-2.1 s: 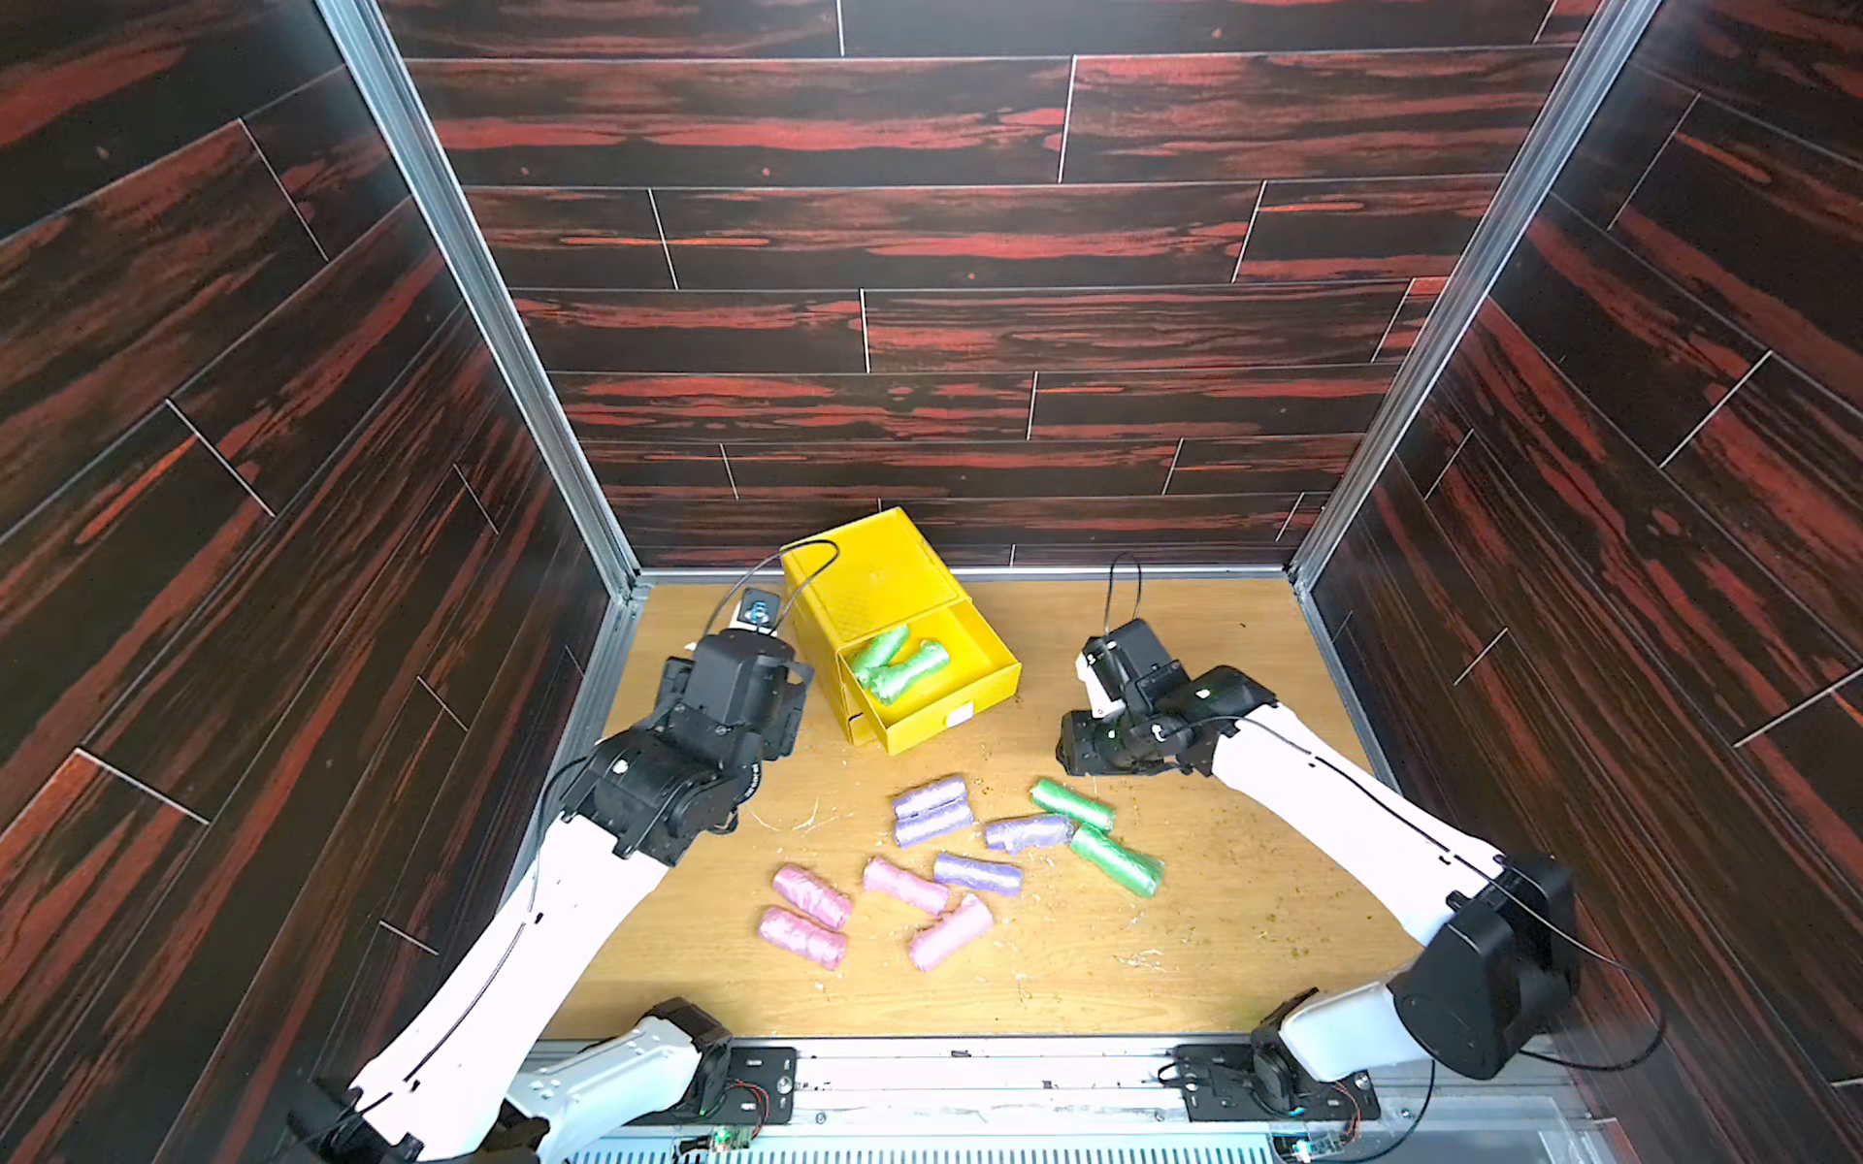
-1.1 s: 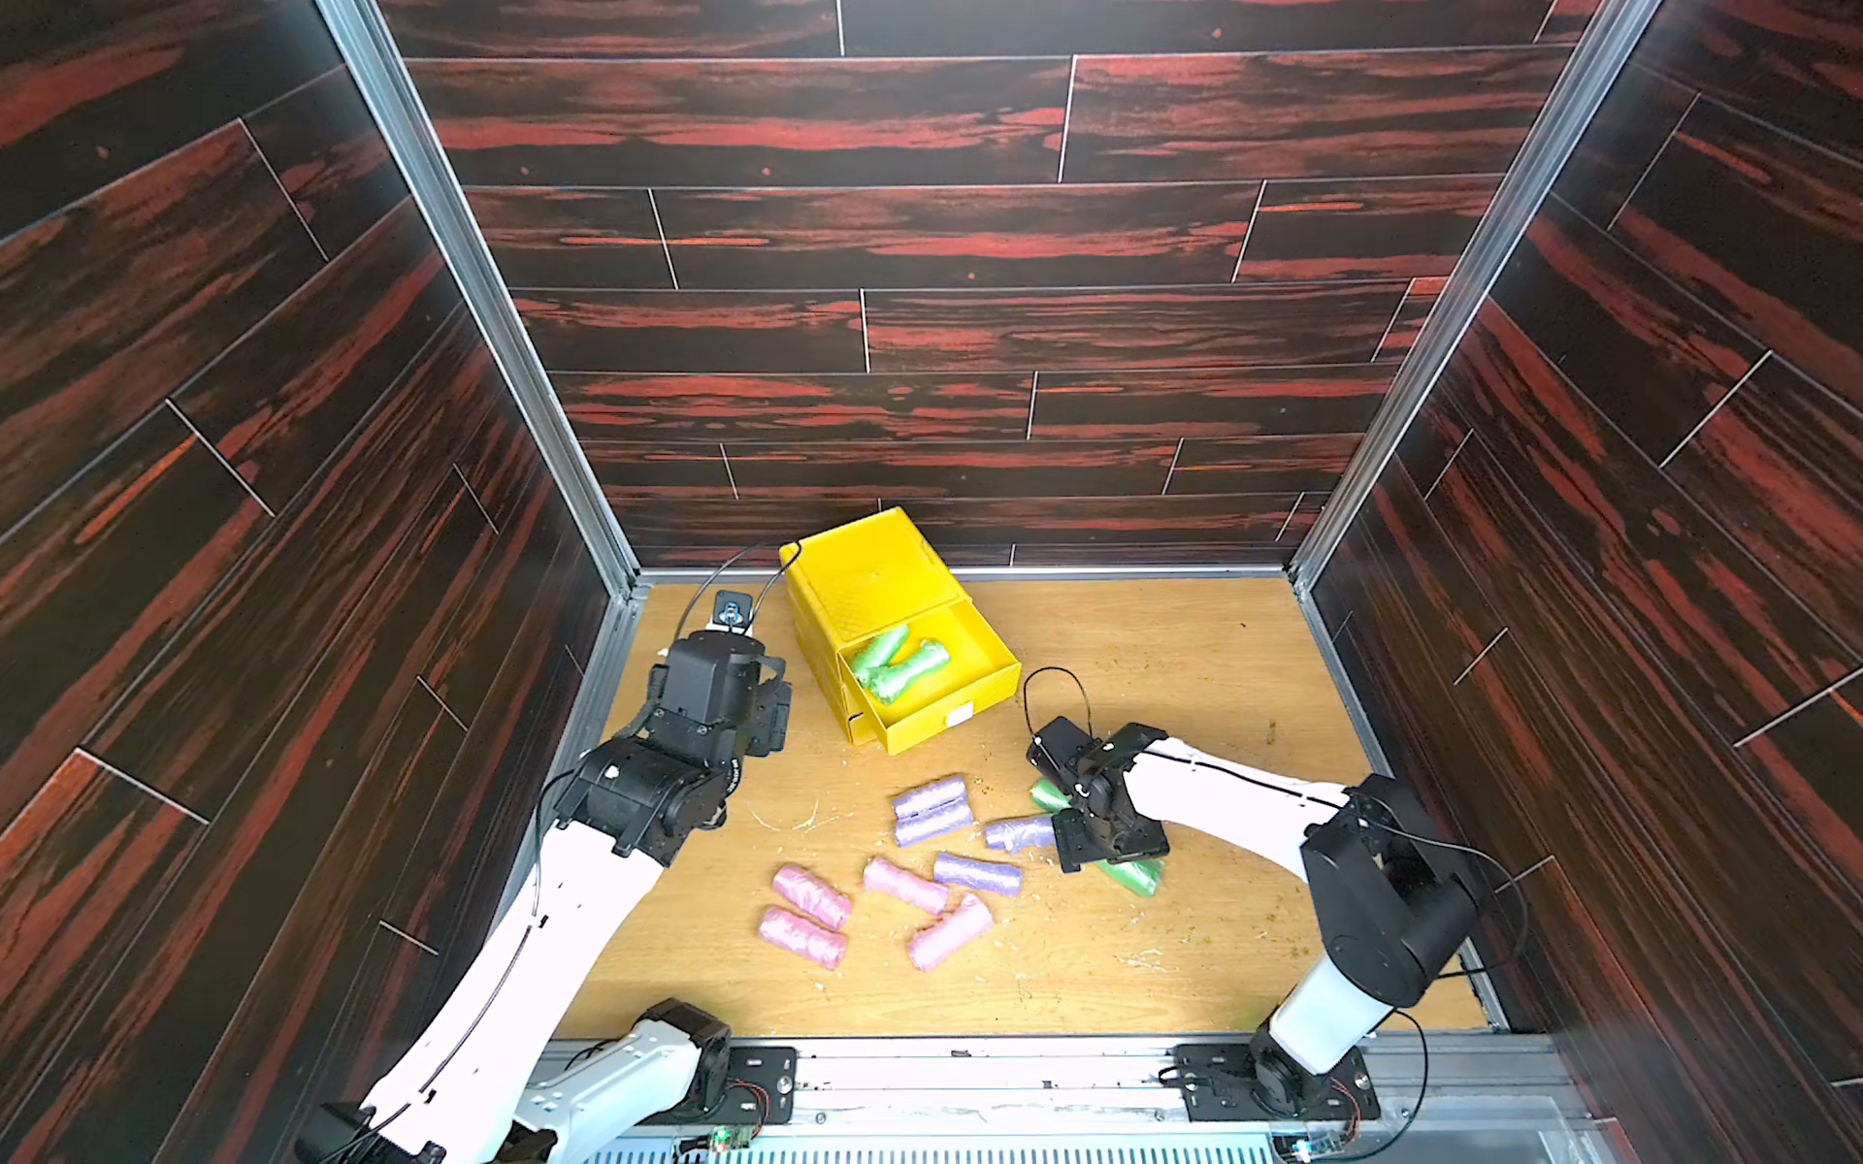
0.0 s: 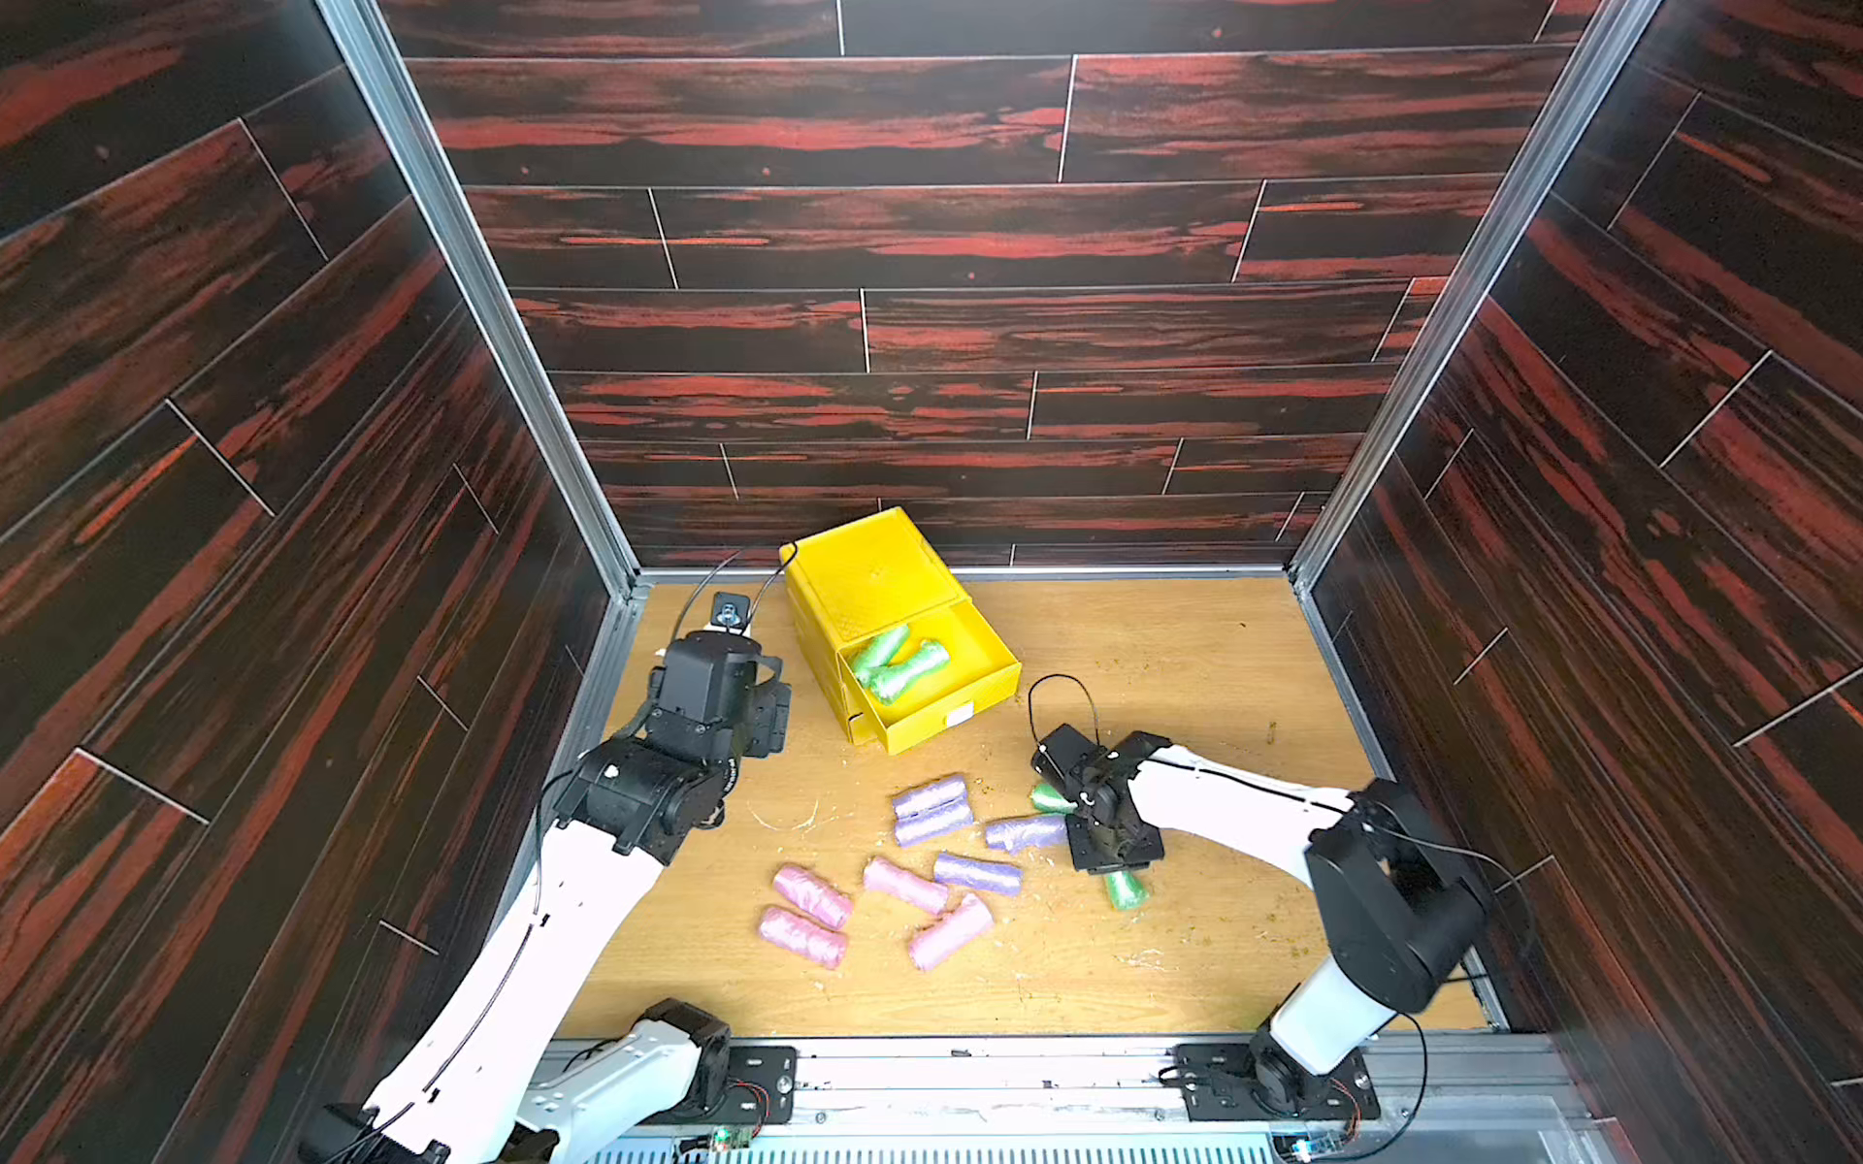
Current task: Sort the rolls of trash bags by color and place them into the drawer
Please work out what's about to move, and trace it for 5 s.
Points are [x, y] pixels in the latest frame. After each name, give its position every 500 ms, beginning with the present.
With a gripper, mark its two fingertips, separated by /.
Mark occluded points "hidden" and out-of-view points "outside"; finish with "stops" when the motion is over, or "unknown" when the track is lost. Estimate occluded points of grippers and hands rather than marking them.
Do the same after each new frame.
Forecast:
green trash bag roll: [1118, 867] [1037, 762] [955, 656] [902, 633] [919, 663] [937, 677] stops
robot's left gripper: [685, 679]/[763, 689] [684, 680]/[762, 688] [670, 683]/[747, 687] [630, 685]/[709, 678] stops
robot's right gripper: [1104, 864]/[1121, 862] [1099, 811]/[1115, 814] [991, 621]/[1004, 636] [901, 611]/[916, 630] [915, 638]/[931, 657] [936, 666]/[952, 684] [927, 670]/[946, 690] [924, 664]/[942, 684] [911, 654]/[928, 673] [891, 644]/[905, 662] [876, 637]/[899, 666]

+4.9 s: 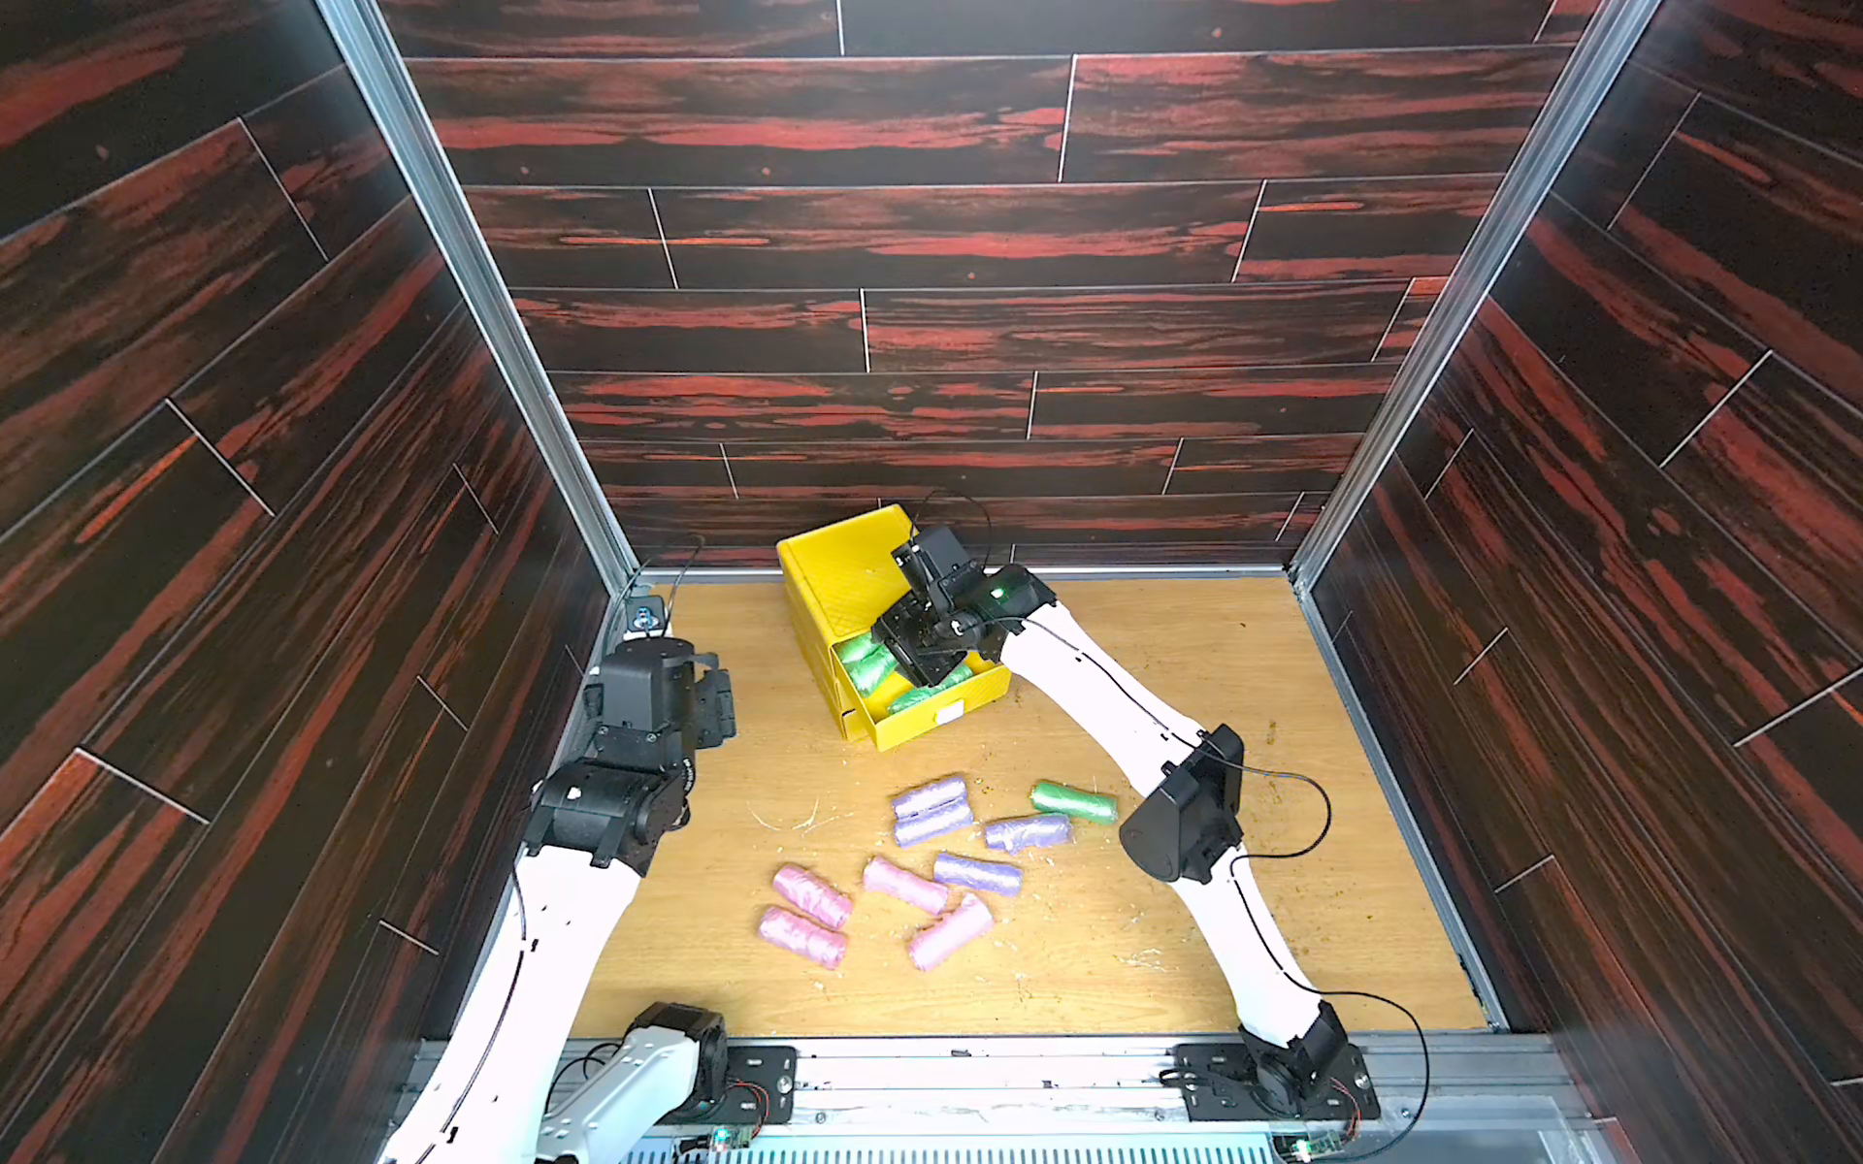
robot's right gripper: [878, 639]/[898, 664] [879, 631]/[902, 659] [943, 567]/[969, 598] [1105, 693]/[1141, 718] [1079, 815]/[1110, 844] [1075, 796]/[1098, 833] [1068, 797]/[1089, 835] [1073, 788]/[1090, 826] [1069, 790]/[1083, 822] [1067, 796]/[1075, 816] [1075, 783]/[1081, 798]

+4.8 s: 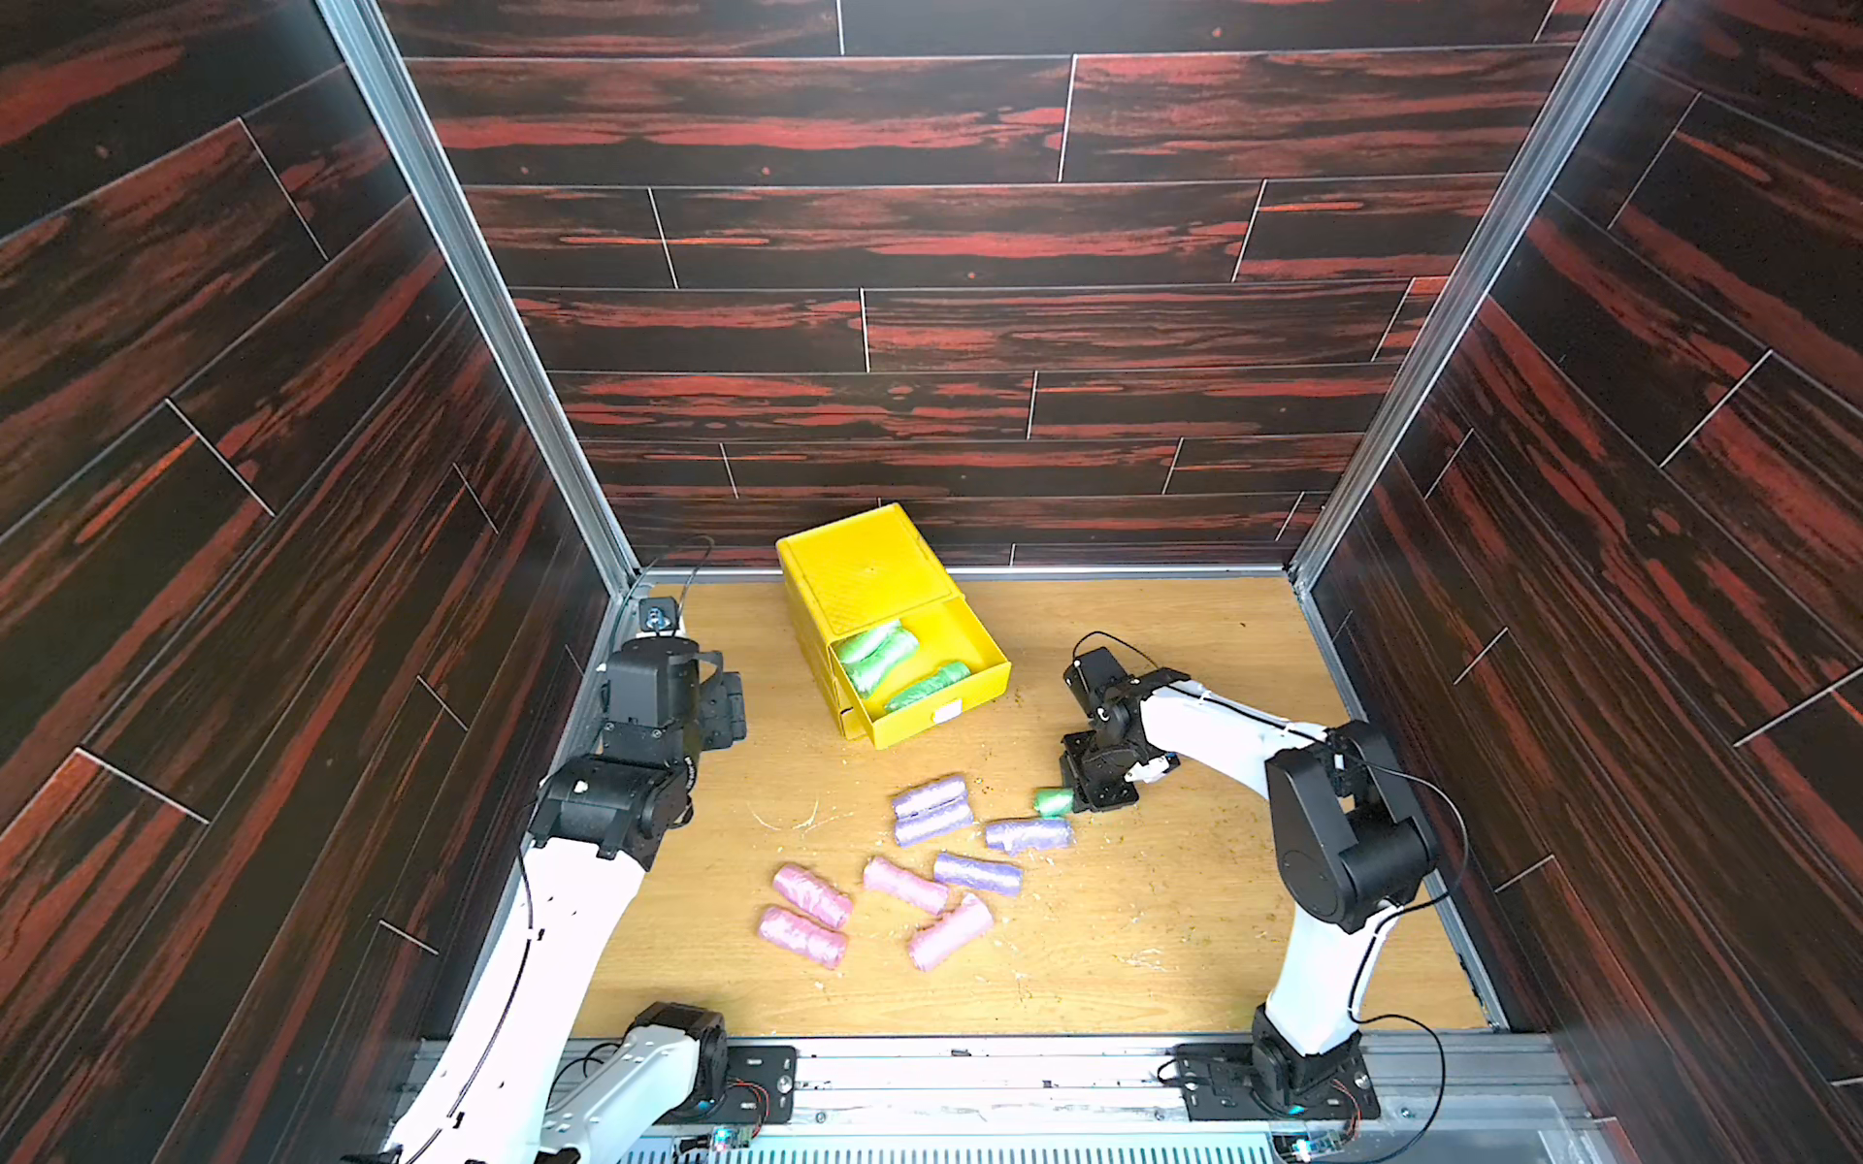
green trash bag roll: [1074, 794] [1097, 745] [1030, 705] [962, 666] [908, 637] [914, 650] stops
robot's right gripper: [1071, 795]/[1077, 810] [1091, 744]/[1098, 759] [1084, 648]/[1095, 663] [917, 594]/[929, 607] [897, 623]/[911, 633] [902, 645]/[918, 655] [903, 652]/[923, 665] [908, 647]/[930, 662] [909, 645]/[933, 662] [913, 612]/[938, 631] [1038, 624]/[1054, 628]

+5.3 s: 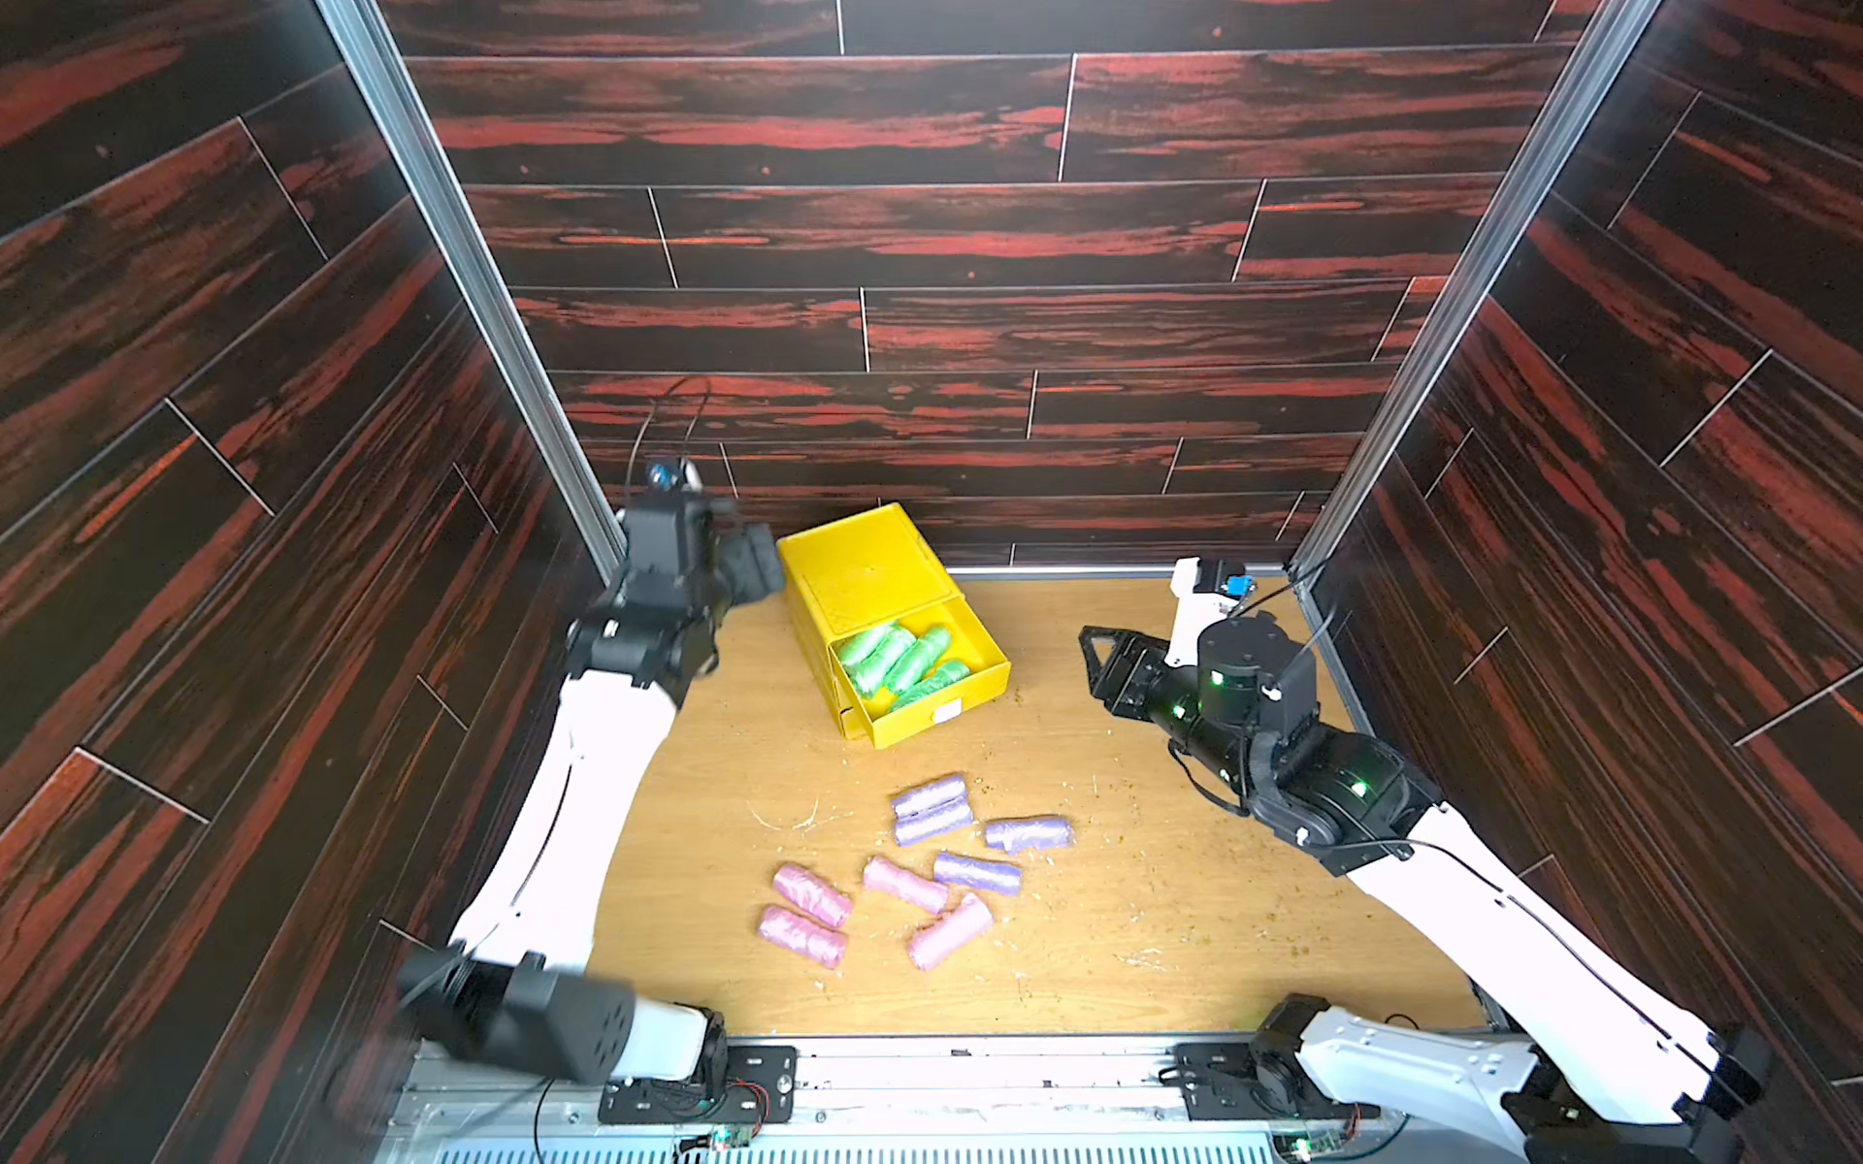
green trash bag roll: [929, 687] [929, 687] [929, 687] [929, 687] [929, 687] [929, 685] [920, 668] [905, 643] hidden hidden hidden
yellow drawer: [920, 666] [920, 666] [920, 666] [920, 666] [920, 666] [920, 666] [907, 646] [888, 617] [885, 602] stops
robot's left gripper: [680, 562]/[759, 542] [745, 579]/[789, 546] [779, 564]/[806, 531] [783, 567]/[803, 547] stops
robot's right gripper: [1084, 636]/[1120, 646] [1037, 702]/[1074, 712] [1018, 732]/[1050, 743] [972, 760]/[1005, 774] [948, 739]/[972, 760] [929, 723]/[947, 746] [898, 688]/[915, 711] [881, 663]/[896, 683] [873, 641]/[888, 662] [869, 634]/[882, 654] [892, 657]/[911, 684]

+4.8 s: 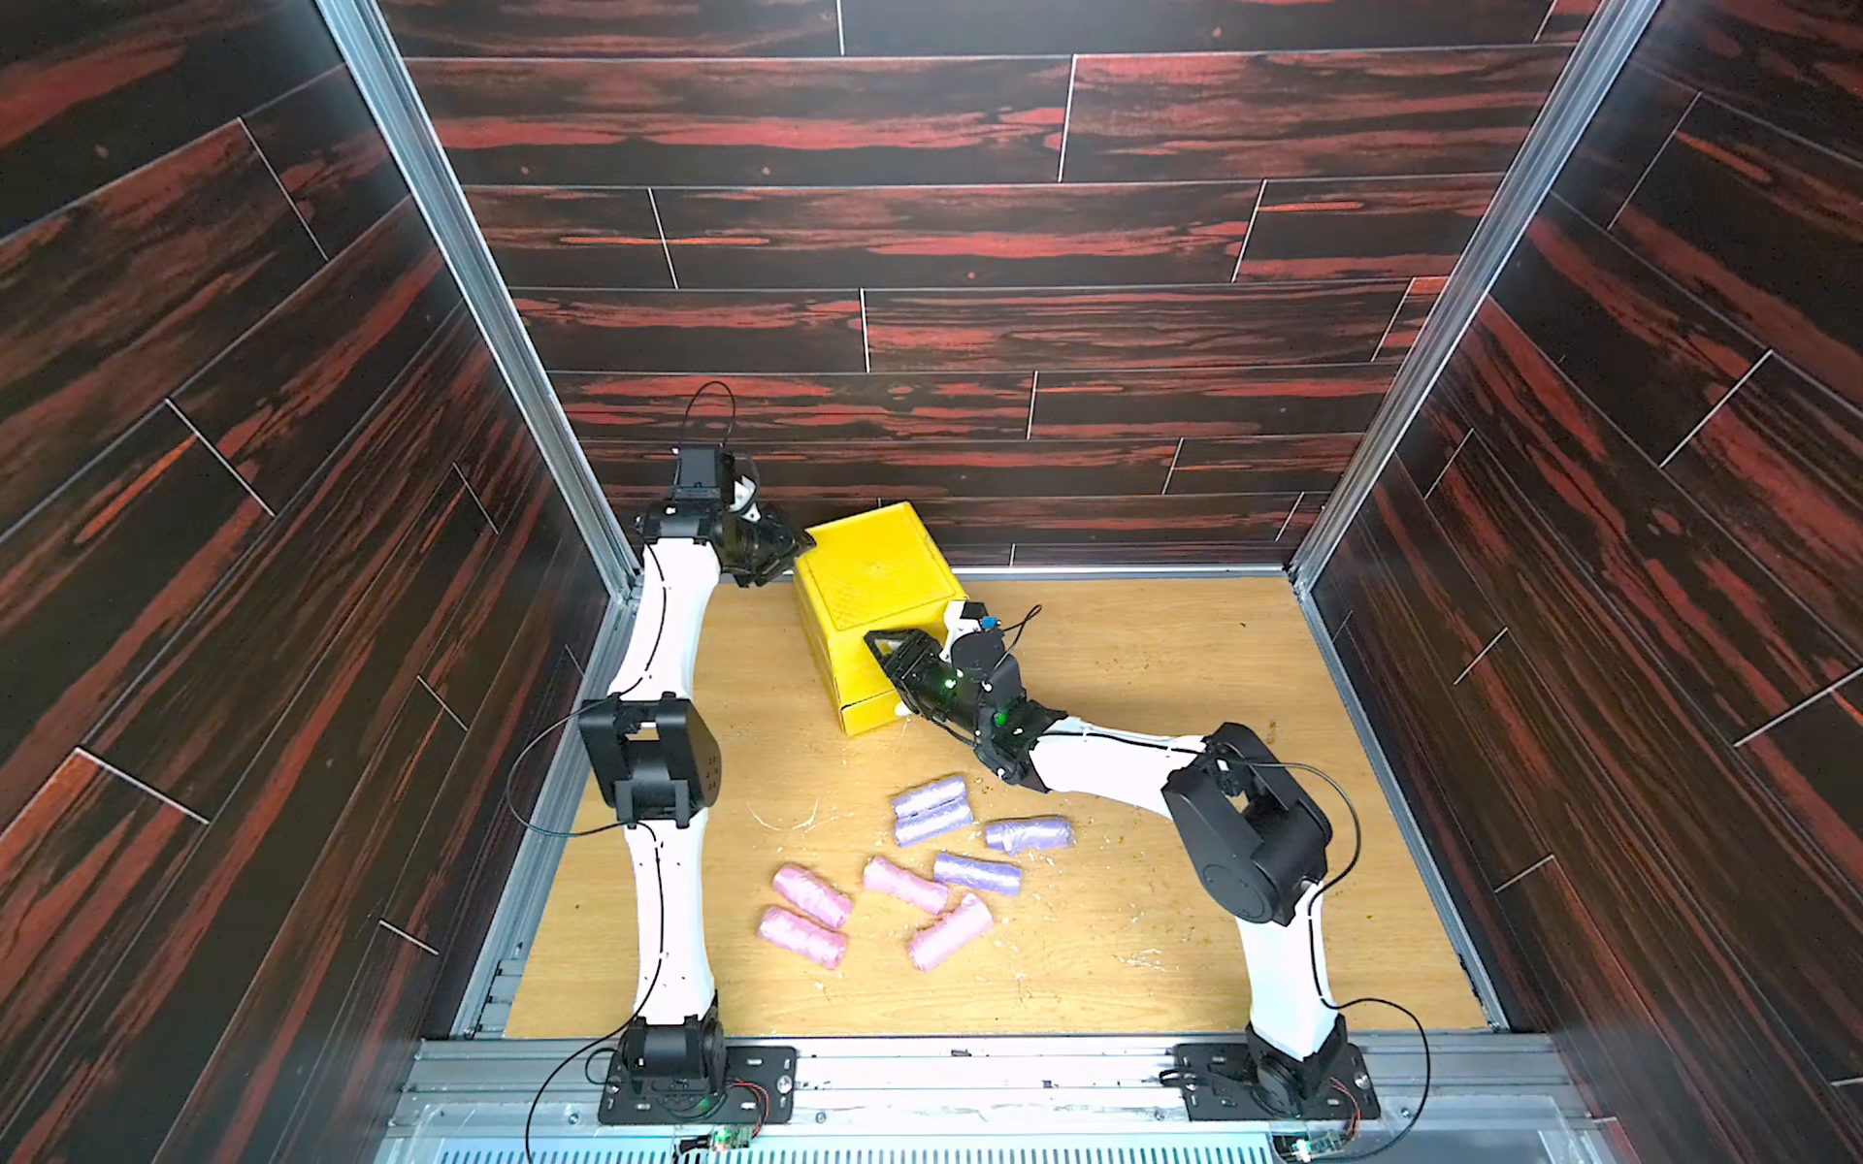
yellow drawer: [888, 637] [888, 637] [888, 637] [888, 637] [888, 637] [888, 637] [888, 637] [888, 637] [901, 654] [920, 678] [920, 678]
robot's right gripper: [869, 636]/[883, 658] [929, 629]/[955, 670] [922, 674]/[946, 717] [914, 665]/[930, 709] [909, 672]/[923, 716] [904, 665]/[917, 708] [898, 661]/[912, 704] [897, 668]/[912, 711] [922, 686]/[941, 728] [954, 716]/[977, 758] [964, 715]/[994, 766]

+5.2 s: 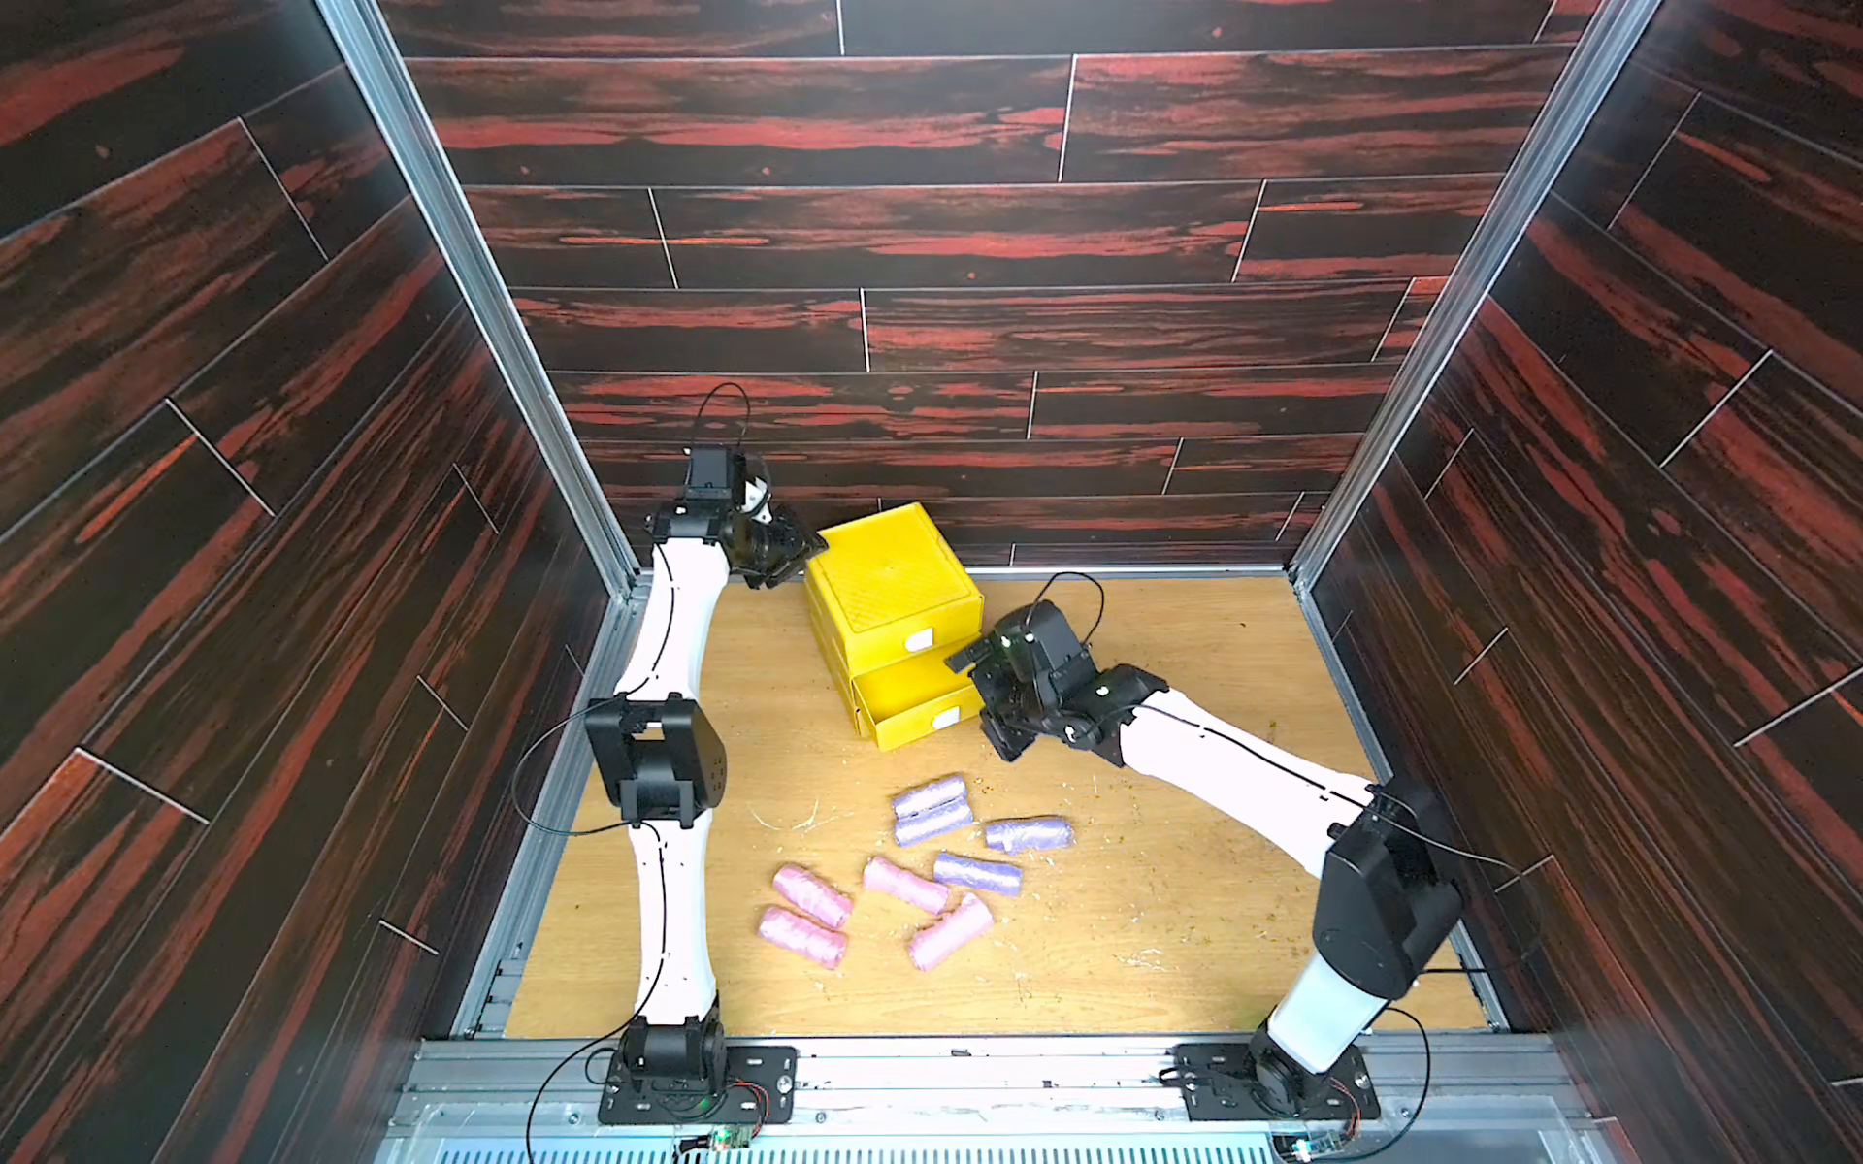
robot's left gripper: [806, 565]/[828, 548] [806, 565]/[828, 548] [806, 565]/[828, 548] [806, 565]/[828, 548] [806, 565]/[828, 548] [806, 565]/[828, 548] [806, 566]/[829, 548] [810, 575]/[840, 549] [779, 542]/[814, 510] [671, 653]/[723, 627] [756, 873]/[798, 844]
robot's right gripper: [950, 664]/[982, 724] [930, 679]/[964, 736] [928, 700]/[966, 753] [939, 719]/[979, 769] [949, 730]/[991, 779] [955, 732]/[997, 781] [957, 707]/[1002, 761] [1001, 708]/[1050, 759] [1051, 703]/[1106, 748] [1073, 697]/[1133, 735] [1077, 701]/[1136, 738]

